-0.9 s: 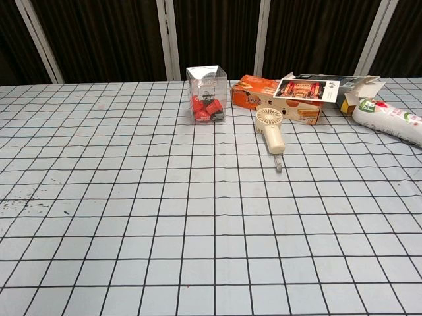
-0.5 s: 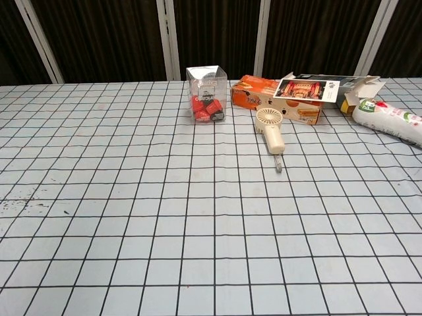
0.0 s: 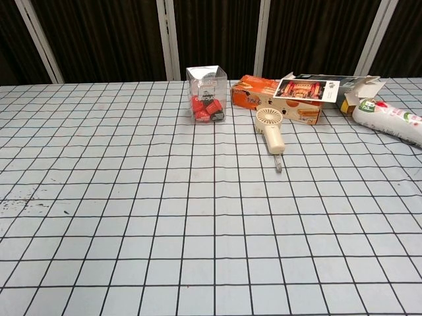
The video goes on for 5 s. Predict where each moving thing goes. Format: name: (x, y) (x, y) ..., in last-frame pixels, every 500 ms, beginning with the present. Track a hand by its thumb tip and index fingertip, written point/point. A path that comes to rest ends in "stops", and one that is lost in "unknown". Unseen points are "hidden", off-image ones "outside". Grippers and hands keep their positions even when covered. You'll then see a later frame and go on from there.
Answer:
five-fingered robot hand: outside outside (336, 111)/(307, 82) (288, 138)/(268, 115) (287, 145)/(268, 123) (285, 145)/(267, 124) (289, 148)/(271, 125) (290, 153)/(272, 127) (291, 141)/(273, 116) (337, 131)/(313, 99) (405, 126)/(371, 84)

